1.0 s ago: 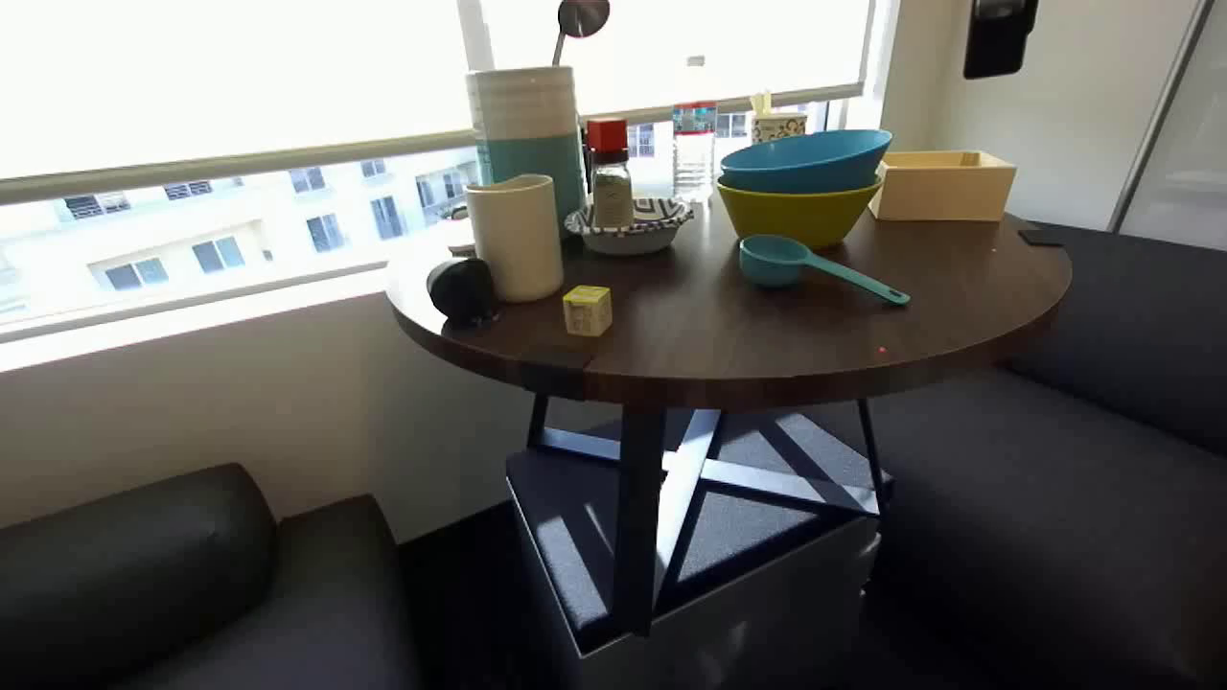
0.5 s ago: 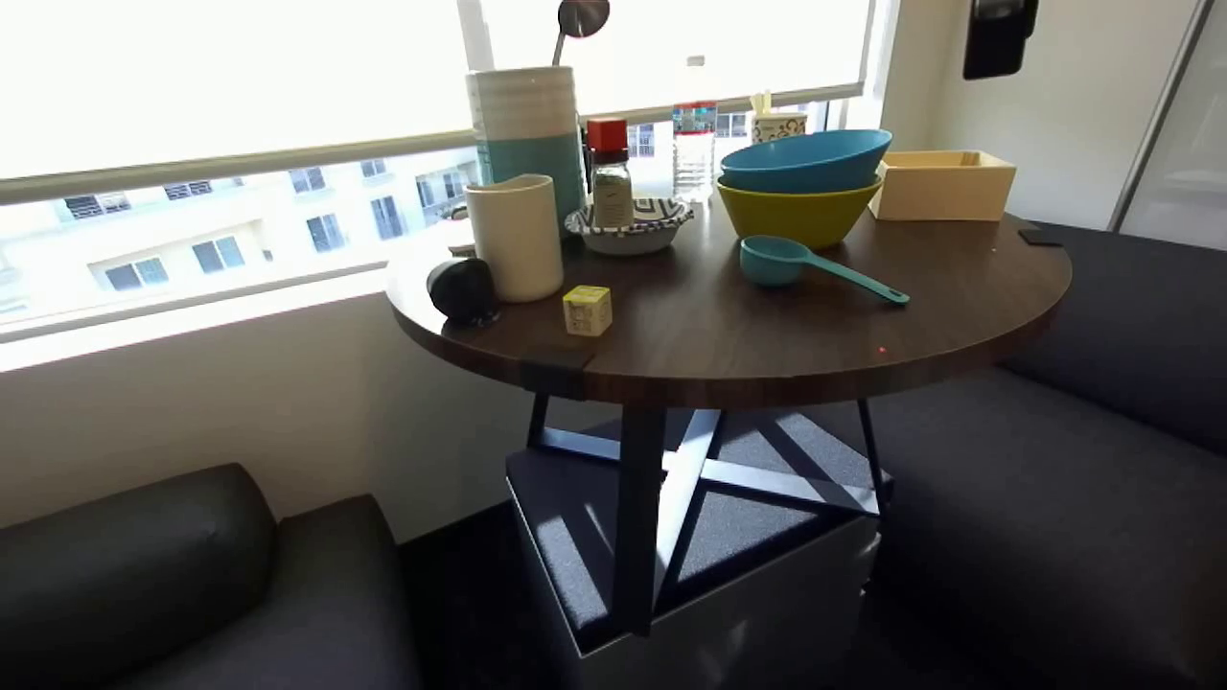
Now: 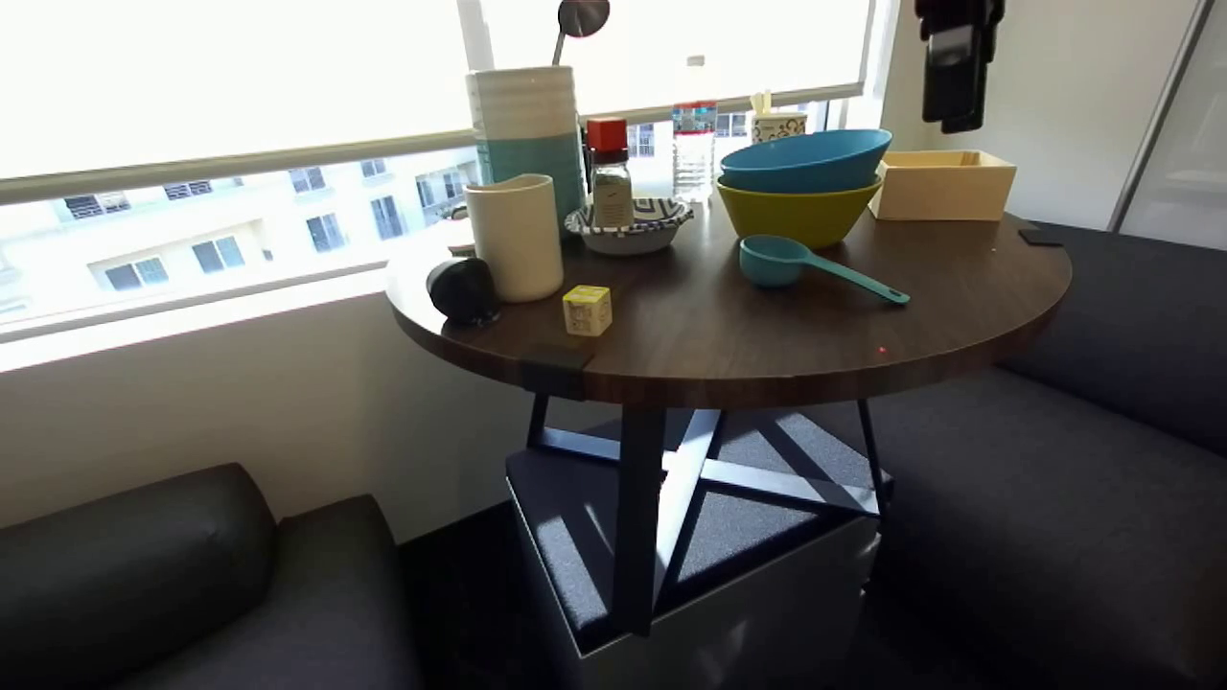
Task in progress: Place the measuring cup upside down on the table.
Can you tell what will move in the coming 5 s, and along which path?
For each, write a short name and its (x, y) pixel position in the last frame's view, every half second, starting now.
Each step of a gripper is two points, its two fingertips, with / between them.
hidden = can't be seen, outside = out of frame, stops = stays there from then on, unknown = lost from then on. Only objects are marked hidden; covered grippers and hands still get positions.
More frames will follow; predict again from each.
teal measuring cup: (811, 268) (811, 268) (811, 268) (811, 268) (812, 263) (814, 257) (813, 245) (843, 249) (854, 257) (851, 263) (849, 269)
gripper: (963, 132)/(949, 125) (892, 215)/(866, 203) (872, 243)/(841, 233) (858, 268)/(825, 262) (848, 289)/(831, 286) (841, 287)/(838, 287) (838, 275)/(836, 275) (873, 266)/(872, 269) (889, 281)/(889, 286) (882, 288)/(880, 293) (881, 290)/(877, 298)

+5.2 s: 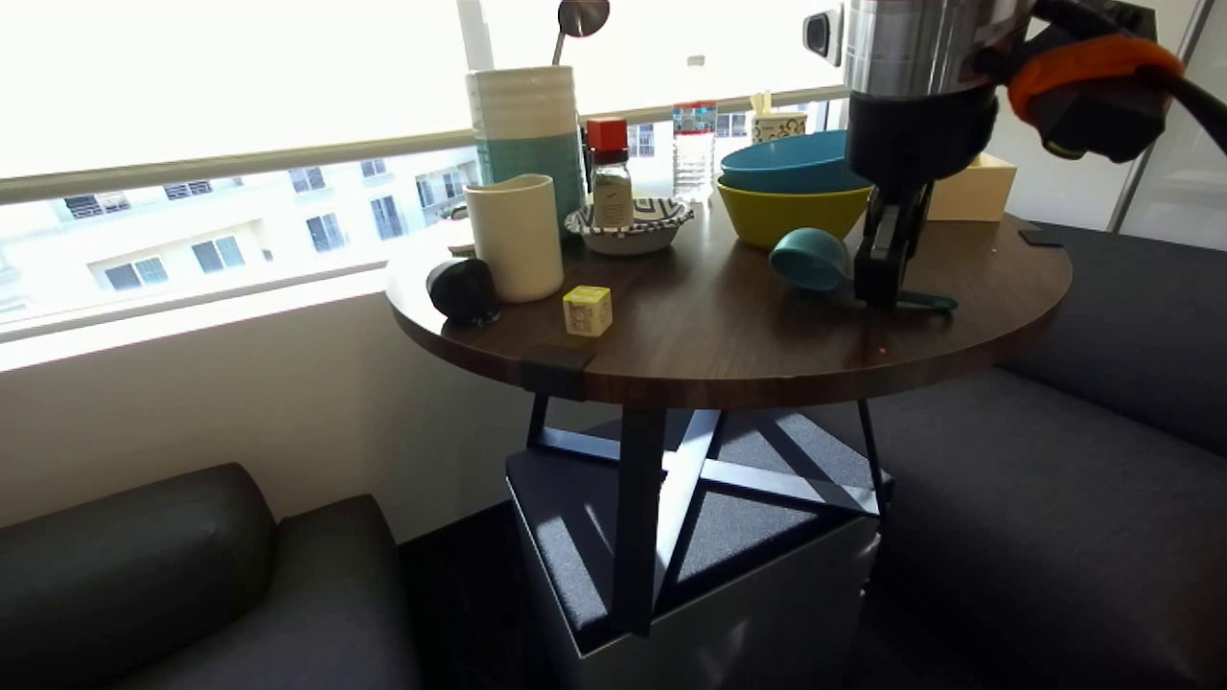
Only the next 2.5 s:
gripper: (879, 296)/(875, 308) (881, 291)/(872, 314) (885, 257)/(858, 313) (886, 210)/(845, 262) (910, 169)/(869, 200) (914, 157)/(876, 179)

